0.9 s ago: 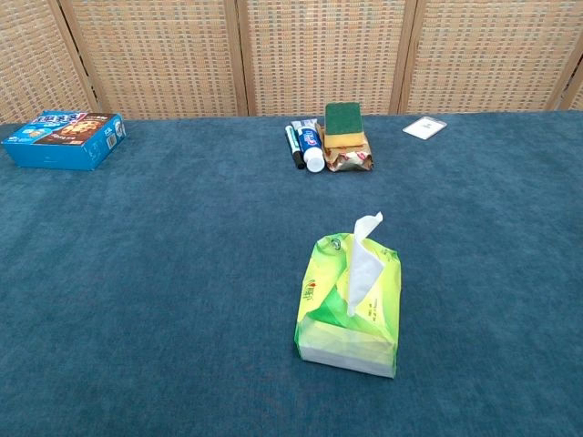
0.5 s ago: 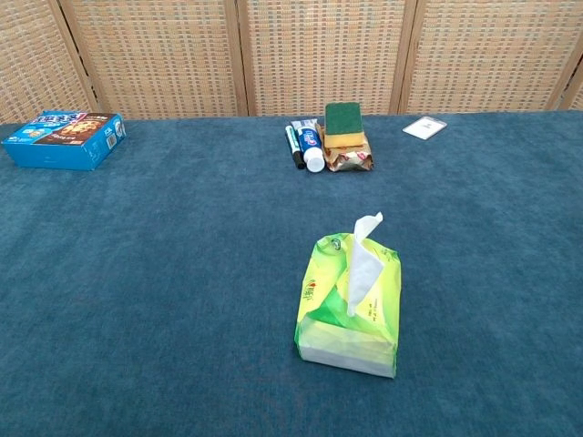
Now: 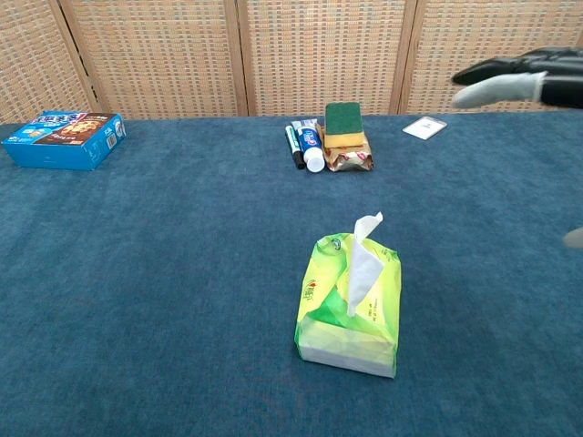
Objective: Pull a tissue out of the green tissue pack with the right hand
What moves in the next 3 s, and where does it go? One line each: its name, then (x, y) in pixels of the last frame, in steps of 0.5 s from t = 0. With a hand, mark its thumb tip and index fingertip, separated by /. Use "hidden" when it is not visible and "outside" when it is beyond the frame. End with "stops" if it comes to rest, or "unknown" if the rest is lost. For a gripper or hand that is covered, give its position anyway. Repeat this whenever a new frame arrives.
white tissue: (363, 264) (363, 264) (359, 260) (357, 186) (399, 95) (456, 142) (443, 229)
right robot hand: (565, 239)/(454, 101) (440, 266)/(353, 206) (354, 247)/(331, 246) (347, 125)/(333, 124) (387, 11)/(372, 10) (439, 76)/(424, 58) (438, 171)/(389, 91)

